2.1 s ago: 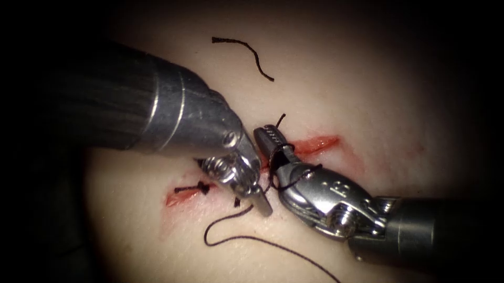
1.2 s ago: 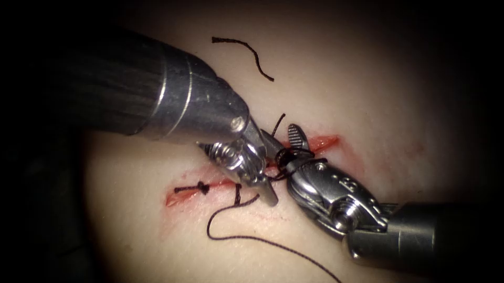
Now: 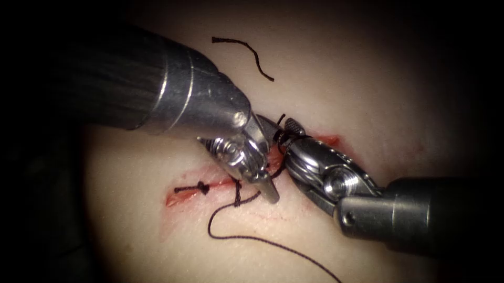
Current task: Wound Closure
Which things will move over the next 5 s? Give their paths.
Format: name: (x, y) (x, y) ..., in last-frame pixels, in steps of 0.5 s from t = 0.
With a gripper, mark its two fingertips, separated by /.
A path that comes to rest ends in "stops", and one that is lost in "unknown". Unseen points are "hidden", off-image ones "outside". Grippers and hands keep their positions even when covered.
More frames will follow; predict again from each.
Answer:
long black suture thread: (255, 198) (249, 188) (242, 177) (235, 167) (241, 168) (248, 170) (253, 169) (261, 160) (263, 155) (251, 145) (239, 135)
left gripper: (273, 204)/(278, 200) (240, 164)/(245, 161) (208, 125)/(212, 122) (175, 86)/(179, 83) (183, 93)/(187, 90) (218, 111)/(223, 107) (232, 112)/(237, 108) (228, 81)/(232, 78) (215, 56)/(219, 53) (190, 32)/(194, 29) (166, 7)/(170, 4)
right gripper: (255, 116)/(287, 119) (254, 126)/(277, 127) (253, 136)/(266, 135) (252, 146)/(255, 143) (261, 148)/(264, 144) (277, 140)/(280, 136) (274, 142)/(276, 138) (288, 161)/(290, 156) (290, 202)/(292, 197) (281, 229)/(282, 224) (271, 256)/(272, 251)

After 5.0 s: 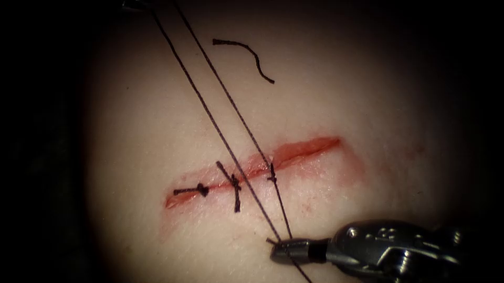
long black suture thread: (239, 135) (251, 136) (257, 136) (255, 137) (254, 137) (254, 138) (234, 156) (214, 174) (207, 185) (208, 193) (210, 200)
left gripper: (166, 7)/(170, 4) outside outside outside outside outside outside (203, 110)/(207, 105) (210, 125)/(214, 120) (222, 149)/(226, 144) (234, 173)/(238, 169)
right gripper: (271, 256)/(272, 251) (264, 260)/(265, 255) (257, 264)/(258, 259) (252, 267)/(254, 262) (252, 268)/(253, 263) (251, 270)/(253, 264) (273, 275)/(272, 254) (295, 280)/(292, 244) (289, 254)/(286, 219) (266, 207)/(264, 184) (242, 160)/(242, 150)

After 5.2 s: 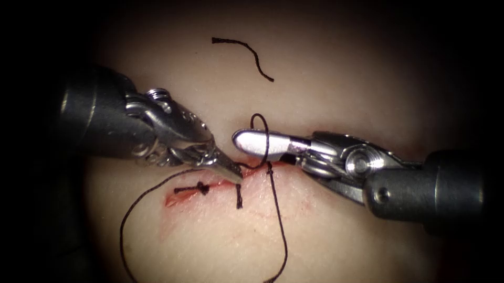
long black suture thread: (210, 203) (214, 203) (222, 203) (228, 203) (232, 203) (232, 205) (234, 200) (249, 184) (266, 171) (265, 174) (265, 176)
left gripper: (239, 183)/(243, 178) (248, 165)/(252, 161) (255, 164)/(259, 159) (257, 167)/(260, 162) (258, 169)/(262, 164) (260, 169)/(263, 164) (244, 191)/(248, 187) (222, 225)/(227, 220) outside outside outside
right gripper: (233, 141)/(233, 136) (223, 171)/(222, 166) (248, 206)/(245, 202) (277, 209)/(273, 203) (290, 210)/(285, 203) (283, 219)/(279, 211) (282, 195)/(278, 189) (280, 139)/(276, 134) (277, 112)/(274, 107) (269, 108)/(267, 104) (265, 109)/(264, 104)

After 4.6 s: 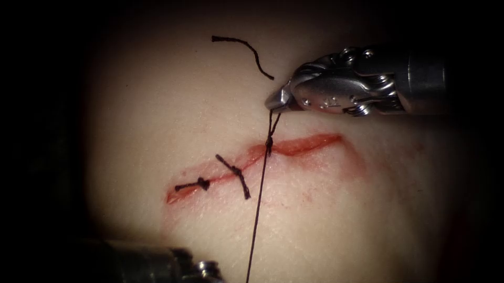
long black suture thread: (265, 175) (266, 176) (267, 178) (263, 175) (256, 168) (263, 183) (269, 187) (268, 182) (262, 174) (259, 172) (258, 174)
right gripper: (268, 108)/(265, 103) (264, 109)/(264, 104) (261, 110)/(263, 104) (254, 103)/(256, 98) (245, 91)/(246, 86) (252, 117)/(253, 113) (260, 124)/(261, 120) (288, 106)/(290, 88) (330, 77)/(332, 36) (313, 104)/(323, 60) (288, 137)/(305, 112)

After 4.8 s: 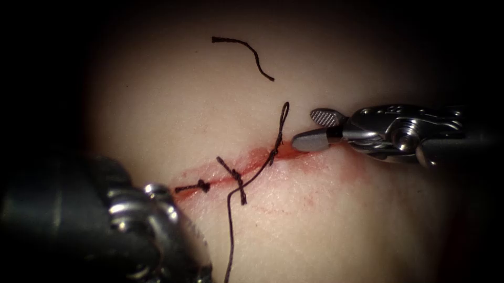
long black suture thread: (257, 174) (258, 175) (259, 175) (257, 174) (253, 178) (250, 185) (252, 179) (255, 177) stops
right gripper: (292, 143)/(310, 114) (281, 128)/(298, 108) (278, 124)/(294, 108) (265, 127)/(283, 111) (243, 132)/(263, 117) (224, 141)/(244, 123) (231, 142)/(248, 119) (236, 133)/(248, 115) (262, 122)/(275, 98) (274, 125)/(290, 97) (261, 129)/(278, 103)

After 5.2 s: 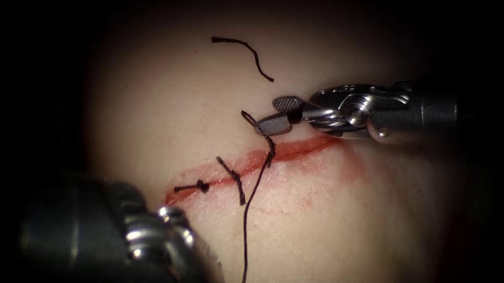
long black suture thread: (255, 175) (257, 177) (257, 178) (256, 170) (256, 172) (255, 173) (248, 176) (235, 187) (220, 175) (207, 172) (206, 169)
left gripper: outside outside outside outside outside outside outside (230, 276)/(236, 271) (221, 241)/(227, 236) (222, 189)/(226, 185) (224, 183)/(228, 179)
right gripper: (254, 127)/(272, 102) (248, 125)/(255, 113) (244, 127)/(246, 120) (240, 109)/(240, 102) (251, 113)/(250, 101) (283, 118)/(281, 85) (305, 121)/(305, 81) (240, 131)/(240, 124) (211, 201)/(209, 194) (213, 189)/(211, 183) (212, 146)/(210, 140)

